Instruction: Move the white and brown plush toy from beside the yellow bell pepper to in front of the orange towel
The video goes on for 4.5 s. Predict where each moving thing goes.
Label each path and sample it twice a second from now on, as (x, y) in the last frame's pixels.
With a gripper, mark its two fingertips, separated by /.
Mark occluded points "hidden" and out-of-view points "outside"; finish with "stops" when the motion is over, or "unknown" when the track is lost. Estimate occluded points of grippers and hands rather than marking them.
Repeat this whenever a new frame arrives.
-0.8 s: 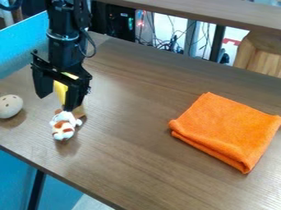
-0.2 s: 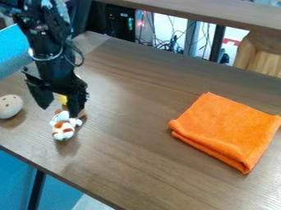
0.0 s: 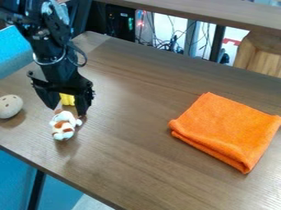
white and brown plush toy: (65, 124) (63, 125) (59, 128) (94, 104) (155, 142) (185, 175) (186, 185) (185, 185) (186, 186) (187, 187)
black robot gripper: (53, 109)/(81, 116) (49, 123)/(78, 127) (43, 135)/(73, 138) (80, 109)/(100, 118) (140, 142)/(156, 159) (169, 172)/(182, 193) (163, 177)/(176, 205) (131, 147)/(149, 177) (91, 105)/(113, 131) (60, 71)/(84, 94)

